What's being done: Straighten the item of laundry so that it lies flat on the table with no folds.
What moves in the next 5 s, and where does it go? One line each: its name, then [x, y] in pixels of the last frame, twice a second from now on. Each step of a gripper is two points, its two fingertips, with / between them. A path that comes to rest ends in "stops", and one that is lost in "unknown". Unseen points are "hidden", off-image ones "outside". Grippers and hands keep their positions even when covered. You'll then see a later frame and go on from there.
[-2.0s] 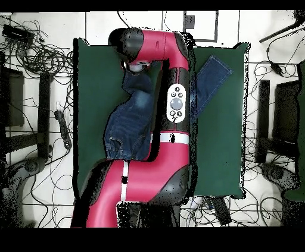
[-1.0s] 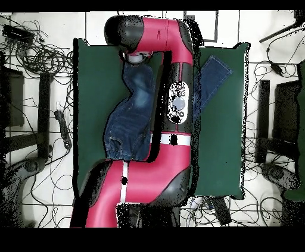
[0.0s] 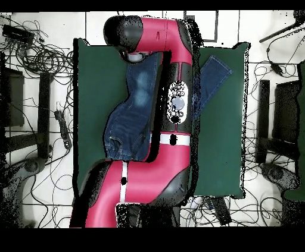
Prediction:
gripper: [136, 53]/[146, 52] [136, 53]/[146, 52] [134, 54]/[144, 53] [132, 62]/[142, 60] [131, 78]/[141, 76] [133, 91]/[143, 89] [136, 97]/[146, 96] [135, 104]/[145, 103] [134, 109]/[143, 108] [131, 110]/[141, 110] [127, 115]/[137, 115]

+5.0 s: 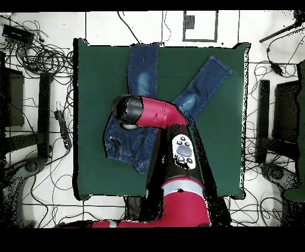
gripper: [128, 114]/[137, 114] [123, 121]/[133, 122] [117, 125]/[127, 125] [116, 131]/[125, 130] [125, 135]/[135, 135] [130, 137]/[139, 137] [135, 140]/[140, 140] [137, 139]/[137, 139] [135, 139]/[135, 139] [125, 138]/[125, 138] [123, 139]/[123, 139]

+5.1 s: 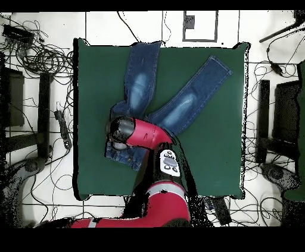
gripper: [123, 139]/[123, 139] [123, 139]/[123, 139] [123, 138]/[123, 138] [118, 138]/[127, 140] [118, 139]/[127, 140] [113, 139]/[122, 140] [106, 140]/[116, 141] [107, 143]/[117, 144] [109, 147]/[118, 148] [114, 147]/[114, 147] [113, 147]/[113, 147]

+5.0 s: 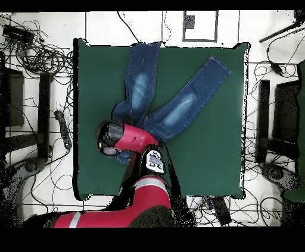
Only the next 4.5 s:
blue denim jeans: [157, 110] [155, 110] [154, 110] [151, 111] [148, 112] [145, 113] stops
gripper: [113, 147]/[113, 147] [106, 145]/[106, 145] [100, 145]/[100, 145] [94, 145]/[94, 145] [88, 147]/[88, 147] [87, 150]/[87, 150] [82, 150]/[92, 151] [81, 150]/[92, 151] [88, 148]/[99, 149] [112, 142]/[122, 142]

